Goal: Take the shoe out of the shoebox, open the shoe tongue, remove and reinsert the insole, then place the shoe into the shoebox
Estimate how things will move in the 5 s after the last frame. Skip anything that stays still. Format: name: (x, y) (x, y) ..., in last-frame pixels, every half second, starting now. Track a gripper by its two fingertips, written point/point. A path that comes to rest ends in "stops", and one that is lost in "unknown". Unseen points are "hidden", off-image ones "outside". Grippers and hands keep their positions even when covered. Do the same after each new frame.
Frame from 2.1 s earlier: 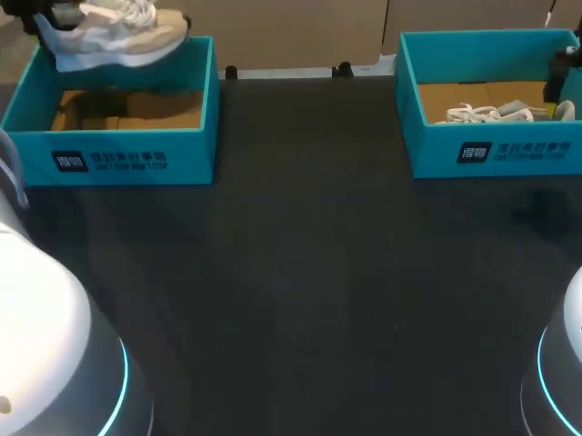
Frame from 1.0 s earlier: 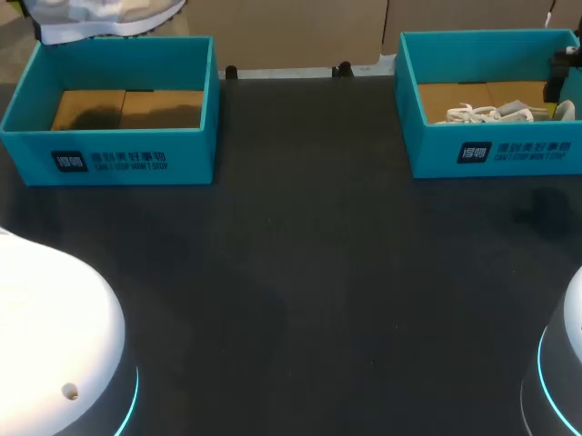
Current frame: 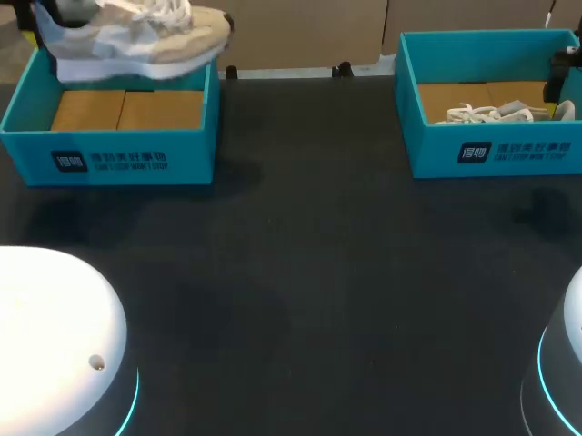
beige and white sneaker: (132, 36) (206, 119) (259, 178) (268, 190) (299, 225) (314, 245) (326, 264) (340, 293) (348, 299) stops
black insole with white logo: hidden (197, 124) (250, 183) (260, 195) (291, 227) (307, 246) (320, 265) (335, 294) (344, 301) stops
robot's left gripper: (52, 48)/(41, 47) (119, 127)/(108, 126) (167, 179)/(156, 178) (174, 194)/(164, 192) (217, 233)/(207, 231) (222, 241)/(212, 239) (241, 268)/(231, 266) (251, 286)/(241, 284) (262, 292)/(252, 291) (265, 296)/(256, 295) (286, 294)/(254, 290)

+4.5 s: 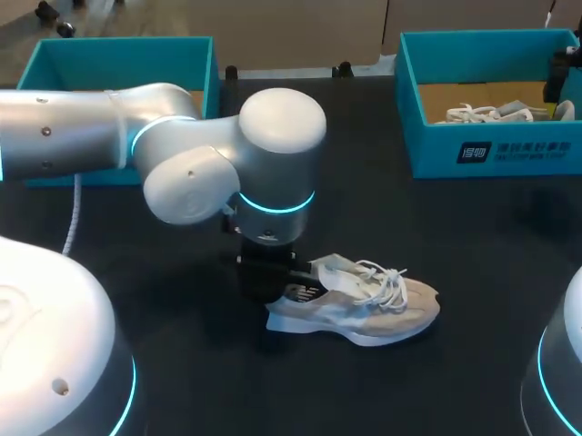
robot's left gripper: (265, 296)/(256, 295) (286, 294)/(254, 290) (289, 267)/(235, 275) (263, 247)/(210, 263) (212, 243)/(165, 274) (203, 242)/(173, 285) (178, 254)/(159, 297) (178, 254)/(162, 297) (204, 263)/(194, 306) (219, 264)/(213, 305) (244, 270)/(243, 311)

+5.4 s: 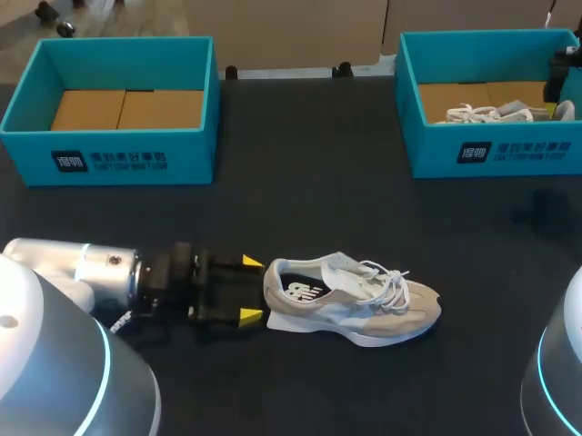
robot's left gripper: (260, 272)/(260, 312) (274, 275)/(272, 315) (283, 275)/(280, 315) (289, 278)/(285, 318) (296, 278)/(291, 318) (302, 279)/(297, 319) (306, 282)/(302, 319) stops
robot's right gripper: (553, 116)/outside (553, 116)/outside (553, 116)/outside (553, 116)/outside (553, 116)/outside (553, 116)/outside (553, 116)/outside (553, 116)/outside (524, 121)/(580, 126) (486, 153)/(542, 157) (454, 168)/(512, 174)

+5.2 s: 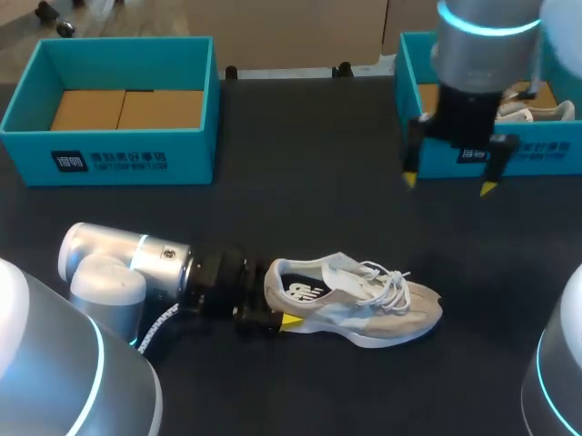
robot's right gripper: (417, 184)/(477, 191) (393, 195)/(452, 202) (379, 211)/(439, 218) (339, 244)/(397, 249) (317, 257)/(375, 256) (303, 269)/(358, 262) (304, 282)/(355, 273) (315, 286)/(363, 272) (330, 285)/(368, 272) (354, 272)/(378, 266) (363, 270)/(384, 266)

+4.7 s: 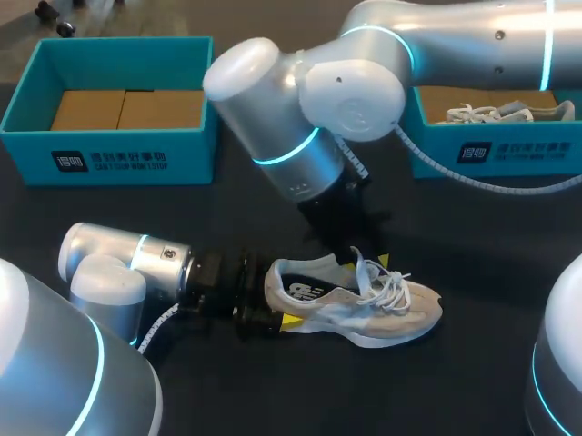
robot's right gripper: (362, 271)/(383, 266) (357, 271)/(378, 269) (376, 271)/(378, 271) (400, 276)/(402, 276) (426, 283)/(428, 283) (425, 290)/(434, 292) (403, 264)/(441, 281) (391, 247)/(432, 258) (366, 243)/(370, 241) (339, 242)/(339, 242) (310, 268)/(310, 268)

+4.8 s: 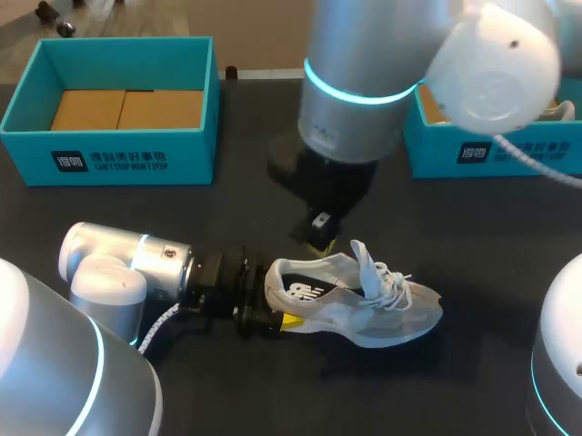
robot's right gripper: (321, 253)/(321, 253) (308, 267)/(308, 267) (298, 286)/(298, 286) (306, 275)/(306, 275) (312, 282)/(312, 282) (316, 289)/(316, 289) (331, 298)/(331, 298) (343, 296)/(346, 286) (342, 308)/(347, 292) (338, 314)/(344, 294) (336, 319)/(339, 309)

